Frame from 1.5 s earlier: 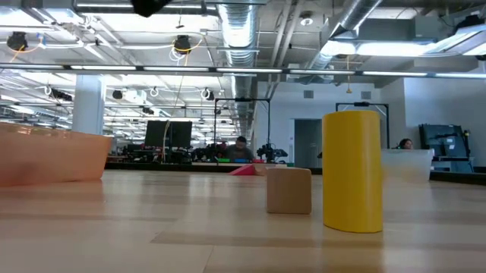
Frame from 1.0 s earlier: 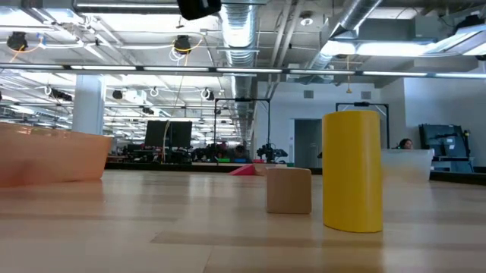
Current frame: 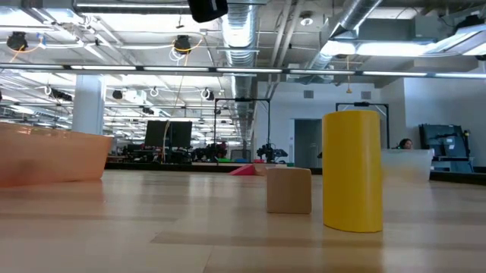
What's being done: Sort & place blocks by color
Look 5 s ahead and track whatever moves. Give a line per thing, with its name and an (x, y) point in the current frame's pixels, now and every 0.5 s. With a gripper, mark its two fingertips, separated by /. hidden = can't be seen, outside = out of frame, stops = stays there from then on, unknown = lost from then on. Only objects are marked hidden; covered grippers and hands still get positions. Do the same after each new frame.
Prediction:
small yellow block: hidden hidden hidden (392, 41) (390, 71) (385, 121) hidden hidden hidden hidden hidden
robot's left gripper: outside outside outside (208, 15)/outside (191, 24)/(197, 9) (189, 29)/(195, 15) (187, 31)/(194, 16) (187, 30)/(193, 16) (188, 34)/(194, 20) (184, 66)/(188, 51) (164, 96)/(158, 86)
robot's right gripper: outside outside outside (374, 28)/(371, 35) (368, 82)/(376, 82) (374, 127)/(384, 126) (374, 142)/(386, 139) (344, 112)/(358, 116) (341, 85)/(349, 98) (338, 69)/(352, 83) (301, 35)/(309, 71)

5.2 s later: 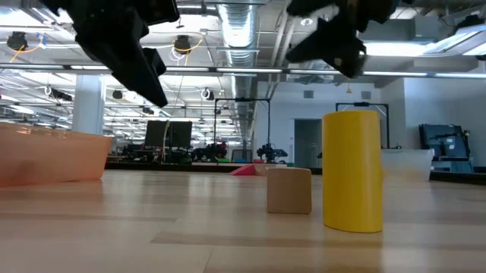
rectangular wooden block: (289, 190) (289, 190) (287, 190) (281, 188) (275, 187) (269, 185) (259, 182) (264, 181) (264, 181) (264, 181) (265, 169)
robot's left gripper: (164, 105)/(157, 97) (156, 107)/(148, 96) (144, 116)/(142, 105) (143, 119)/(147, 107) (149, 117)/(156, 105) (161, 112)/(169, 100) (163, 111)/(171, 99) (202, 77)/(199, 65) (248, 85)/(237, 73) (289, 149)/(267, 146) (276, 186)/(257, 195)
robot's right gripper: (298, 12)/(298, 58) outside/(274, 13) (335, 80)/(289, 78) (316, 150)/(265, 135) (333, 164)/(273, 150) (323, 163)/(266, 154) (294, 155)/(260, 162) (322, 36)/(292, 62) (400, 12)/(376, 40) outside/(394, 15) outside/(399, 15)

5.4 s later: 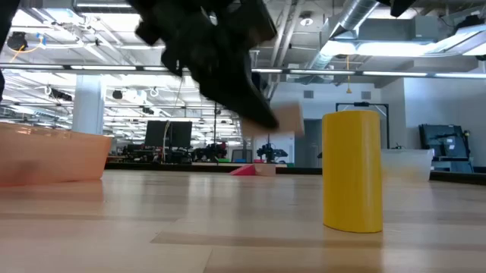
rectangular wooden block: (272, 121) (153, 125) (58, 127) hidden hidden hidden hidden hidden hidden hidden hidden
red triangular block: (245, 171) (245, 171) (245, 171) (245, 171) (245, 171) (245, 171) (245, 171) (245, 171) (243, 171) (213, 165) (234, 58)
robot's left gripper: (278, 133)/(274, 131) (133, 90)/(137, 89) (52, 136)/(61, 135) (41, 141)/(64, 141) (102, 109)/(125, 98) (190, 124)/(208, 115) (233, 158)/(250, 157) (235, 173)/(251, 175) (240, 175)/(244, 176) (201, 171)/(201, 171) (241, 63)/(239, 54)
robot's right gripper: outside/(399, 17) outside/(387, 20) outside/(381, 19) outside/(381, 19) (387, 8)/(374, 27) (389, 10)/(379, 30) (377, 37)/(365, 48) (363, 48)/(355, 58) (357, 46)/(352, 57) (355, 46)/(351, 57) (337, 33)/(335, 47)

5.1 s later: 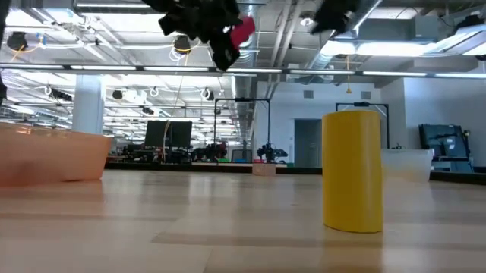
red triangular block: (241, 32) (244, 12) (244, 2) hidden hidden hidden hidden hidden hidden hidden hidden
robot's left gripper: (245, 40)/(241, 30) (251, 16)/(246, 2) (248, 10)/outside outside (246, 42)/(238, 15) (242, 63)/(238, 43) (244, 65)/(240, 45) (248, 69)/(246, 52) (247, 86)/(249, 74) (239, 98)/(237, 90) (246, 88)/(241, 78)
robot's right gripper: (319, 22)/(317, 37) outside outside outside outside/(313, 6) outside outside outside outside (469, 57)/(459, 94) (432, 78)/(428, 106)

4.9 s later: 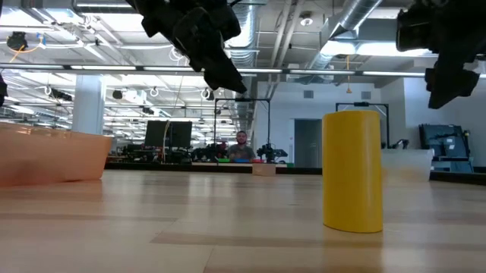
yellow cylinder: (352, 171) (352, 171) (352, 171) (352, 171) (352, 171) (352, 171) (352, 171) (309, 122) (258, 86) (232, 45) (255, 7)
robot's left gripper: (244, 91)/(239, 81) (272, 80)/(273, 58) (290, 89)/(298, 64) (282, 102)/(265, 73) (340, 131)/(321, 119) (379, 151)/(371, 157) (395, 159)/(397, 159) (364, 154)/(363, 152) (283, 66)/(285, 61) (166, 148)/(163, 142) outside
robot's right gripper: (438, 75)/(434, 105) (415, 72)/(403, 96) (432, 70)/(406, 89) (419, 68)/(400, 90) (428, 61)/(415, 91) (426, 53)/(416, 86) (426, 61)/(416, 92) (423, 63)/(412, 93) (402, 1)/(378, 43) (338, 34)/(324, 64) outside/(300, 34)

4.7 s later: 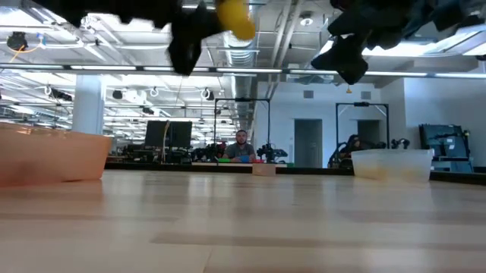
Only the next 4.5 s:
yellow cylinder: (235, 18) (267, 0) (297, 1) (295, 9) (305, 45) (332, 90) (369, 119) (381, 136) hidden hidden
robot's left gripper: (247, 28)/(248, 10) outside outside (301, 7)/outside (296, 31)/(307, 8) (261, 91)/(285, 49) (253, 98)/(278, 62) (249, 107)/(272, 78) (234, 121)/(249, 104) (235, 130)/(255, 121)
robot's right gripper: (334, 29)/(318, 64) outside/(291, 23) outside/(287, 28) outside/(282, 33) (288, 21)/(284, 37) (339, 109)/(341, 114) (371, 131)/(378, 131) (374, 144)/(386, 143) (358, 132)/(374, 136) (336, 105)/(351, 114)

